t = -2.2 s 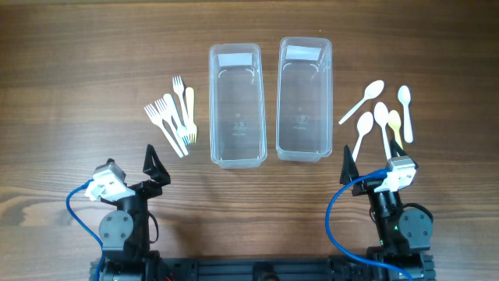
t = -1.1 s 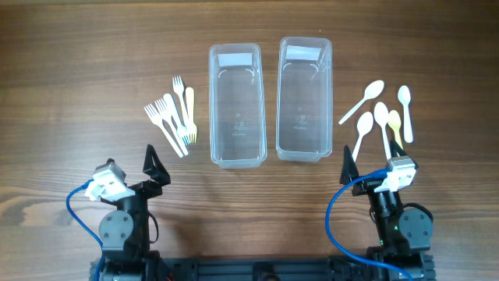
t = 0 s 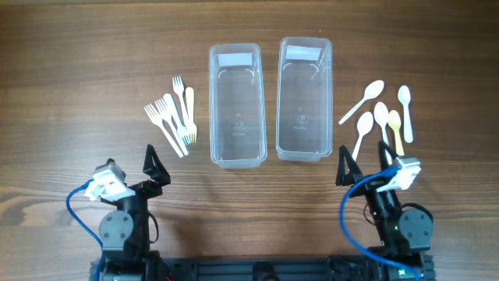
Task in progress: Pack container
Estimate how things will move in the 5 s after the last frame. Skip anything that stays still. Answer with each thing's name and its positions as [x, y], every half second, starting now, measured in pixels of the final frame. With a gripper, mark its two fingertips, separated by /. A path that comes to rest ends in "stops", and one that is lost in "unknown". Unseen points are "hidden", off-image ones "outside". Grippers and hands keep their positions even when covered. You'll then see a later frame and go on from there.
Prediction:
small white plastic spoon: [405, 113] [405, 113] [405, 113] [405, 113] [405, 113] [407, 113] [410, 114] [413, 114] [419, 96] [386, 93] [324, 110]
robot's right gripper: [343, 148]/[377, 143] [341, 141]/[360, 146] [371, 82]/[413, 92] [412, 92]/[448, 108] [402, 104]/[432, 118] [402, 106]/[426, 117] [404, 112]/[418, 119] [409, 115]/[412, 117] [420, 102]/[423, 104] [358, 72]/[360, 72] [310, 88]/[332, 90]

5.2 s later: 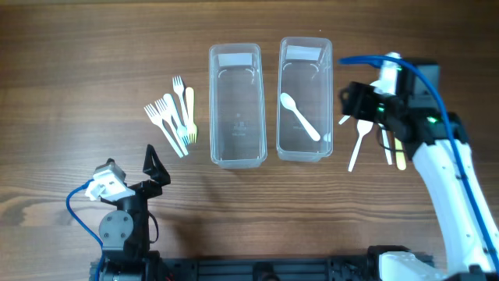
yellow plastic spoon: [398, 139] [398, 139] [398, 139] [398, 139] [398, 139] [402, 141] [402, 142] [397, 92] [328, 90] [308, 100] [304, 109]
robot's right gripper: [343, 94]/[373, 100] [411, 118]/[438, 139] [393, 132]/[416, 148] [392, 135]/[413, 148] [393, 139]/[410, 149] [399, 142]/[405, 145] [399, 144]/[402, 146] [408, 90]/[411, 92] [314, 91]/[317, 91] [331, 105]/[351, 109] [370, 130]/[392, 137]

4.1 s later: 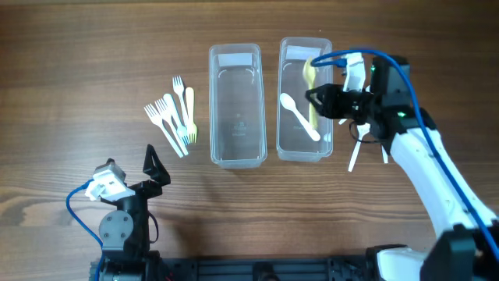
yellow plastic spoon: [311, 92] [307, 102] [303, 111] [300, 119] [300, 119] [300, 119] [300, 119] [300, 119] [300, 119] [301, 119] [304, 121]
white plastic spoon: [383, 129] [383, 129] [383, 129] [383, 129] [383, 129] [383, 129] [382, 129] [385, 122] [348, 100] [307, 85] [288, 117]
robot's right gripper: [307, 94]/[318, 94] [343, 111]/[365, 117] [374, 132]/[395, 139] [370, 117]/[389, 123] [378, 118]/[395, 125] [375, 123]/[388, 129] [379, 128]/[382, 130] [382, 126]/[383, 127] [370, 77]/[371, 77] [299, 85]/[316, 84] [332, 93]/[366, 104]

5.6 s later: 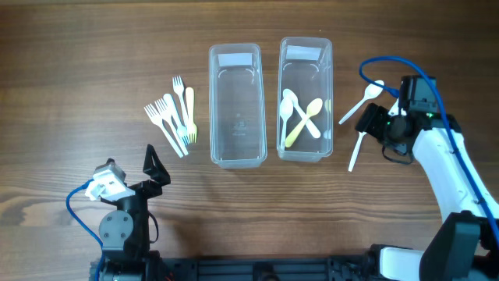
white plastic spoon: [361, 138] [361, 138] [360, 137] [357, 136] [357, 127] [346, 111] [302, 121] [290, 124] stops
robot's right gripper: [361, 122]/[387, 138] [349, 134]/[367, 144] [350, 128]/[365, 137] [357, 131]/[359, 133] [354, 135]/[355, 136] [357, 73]/[358, 74] [304, 70]/[331, 74] [354, 94]/[371, 107] [353, 94]/[368, 107] [365, 82]/[380, 95] [360, 87]/[374, 99]

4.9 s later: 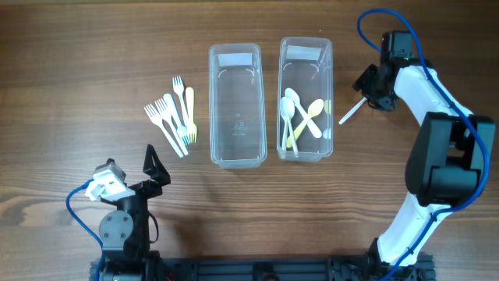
white plastic spoon: [364, 100] [363, 98] [362, 97] [359, 95] [376, 59] [346, 60] [316, 83] [308, 103] [305, 112] stops
robot's left gripper: [113, 159]/[149, 146] [113, 159]/[149, 146] [113, 159]/[149, 146] [113, 159]/[149, 146] [113, 159]/[149, 146] [113, 159]/[149, 146] [113, 159]/[149, 146] [113, 159]/[149, 146] [113, 159]/[150, 146] [157, 155]/[185, 154] [125, 133]/[163, 115]
robot's right gripper: [360, 87]/[375, 99] [359, 88]/[372, 100] [360, 93]/[366, 98] [359, 95]/[359, 95] [370, 66]/[370, 66] [337, 61]/[337, 61] [300, 85]/[330, 88] [338, 144]/[378, 137] [350, 189]/[391, 179] stops

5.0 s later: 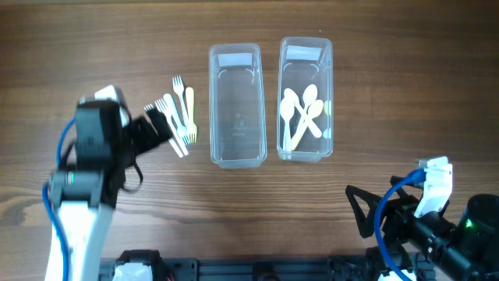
robot's left gripper: [125, 133]/[163, 115] [136, 126]/[172, 111] [142, 136]/[170, 123] [149, 131]/[169, 122] [159, 132]/[175, 125] [160, 131]/[173, 125] [159, 131]/[176, 123] [157, 133]/[172, 124] [154, 136]/[164, 129] stops

